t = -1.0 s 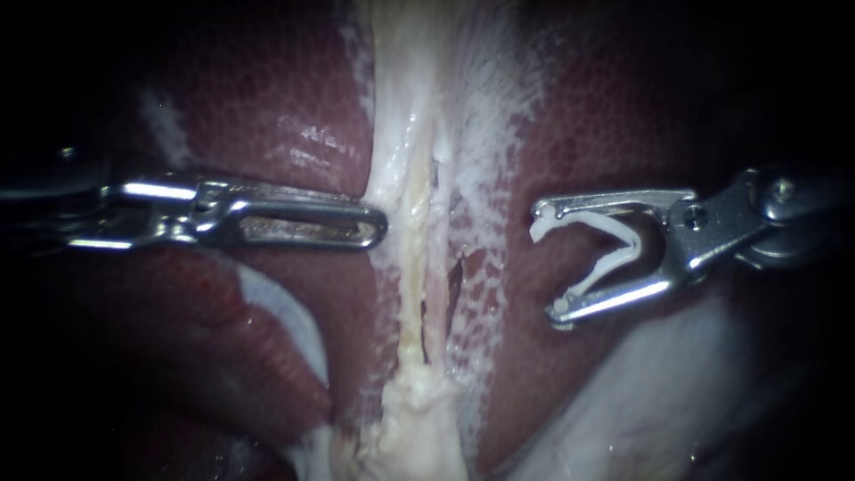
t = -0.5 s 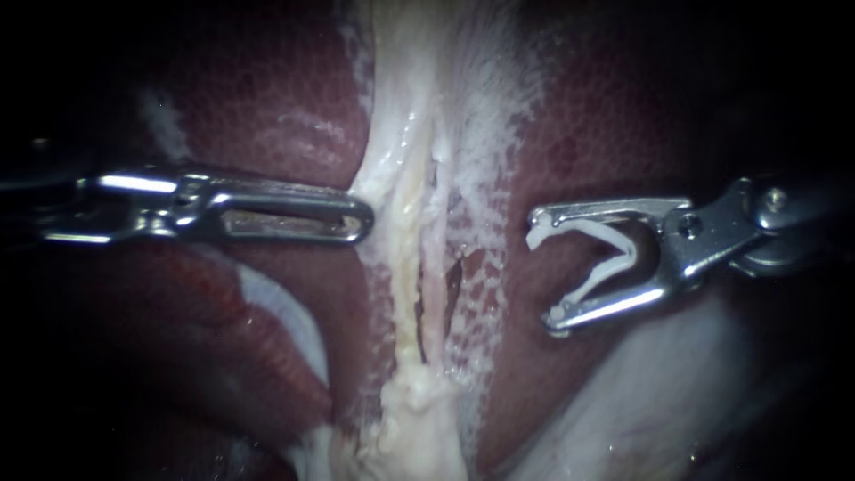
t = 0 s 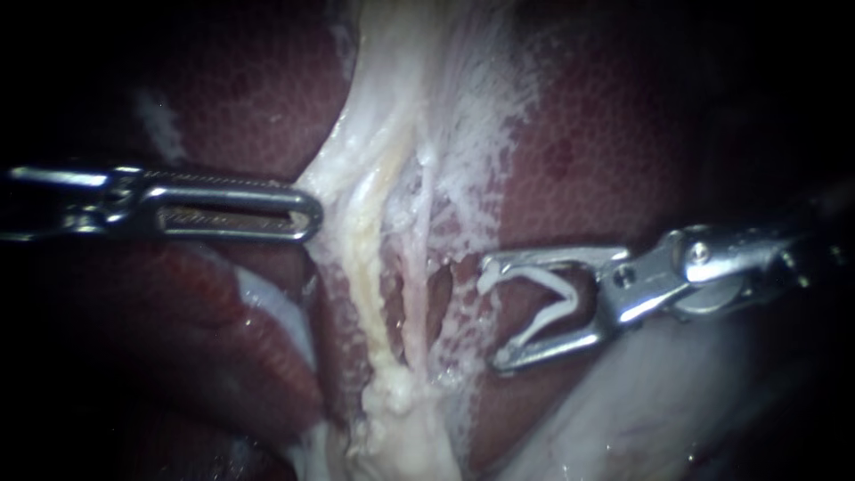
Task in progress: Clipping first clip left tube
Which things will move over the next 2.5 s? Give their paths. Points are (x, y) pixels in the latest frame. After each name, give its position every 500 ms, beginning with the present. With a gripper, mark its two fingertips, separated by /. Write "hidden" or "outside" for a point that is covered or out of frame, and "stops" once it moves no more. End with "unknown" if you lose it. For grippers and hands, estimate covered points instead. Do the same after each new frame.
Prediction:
white surgical clip: (529, 310) (460, 342) (426, 358) (410, 377) (381, 383) (371, 392)
right gripper: (481, 261)/(494, 369) (416, 300)/(423, 397) (384, 321)/(390, 412) (368, 344)/(374, 431) (333, 355)/(347, 437) (325, 387)/(331, 419)

